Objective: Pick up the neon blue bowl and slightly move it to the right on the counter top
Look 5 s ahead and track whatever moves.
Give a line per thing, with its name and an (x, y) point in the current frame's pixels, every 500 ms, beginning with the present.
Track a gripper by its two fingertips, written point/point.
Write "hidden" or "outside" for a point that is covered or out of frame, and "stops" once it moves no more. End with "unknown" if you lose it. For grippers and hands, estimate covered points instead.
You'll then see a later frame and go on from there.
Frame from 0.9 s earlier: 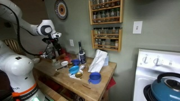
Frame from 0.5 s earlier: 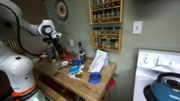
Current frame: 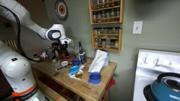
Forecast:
neon blue bowl: (74, 70) (74, 70) (74, 70) (74, 70) (74, 70) (74, 70) (72, 70) (71, 70) (71, 72) (72, 78) (73, 82)
gripper: (68, 59)/(66, 56) (70, 66)/(69, 62) (72, 68)/(70, 64) (76, 74)/(74, 71) (77, 73)/(76, 71) (77, 71)/(77, 71) (76, 72)/(76, 72) (75, 73)/(75, 73) (75, 75)/(75, 75) (77, 84)/(76, 84) (77, 84)/(77, 83)

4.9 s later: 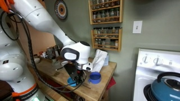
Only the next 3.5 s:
neon blue bowl: (73, 81) (74, 83) (75, 84) (77, 85) (80, 85) (81, 84) (82, 83) (82, 83)
gripper: (77, 85)/(77, 84) (77, 83)/(76, 83) (81, 85)/(81, 85) (82, 89)/(82, 89) (85, 89)/(85, 88) (86, 87)/(86, 87) (87, 86)/(87, 86) (88, 89)/(85, 85)

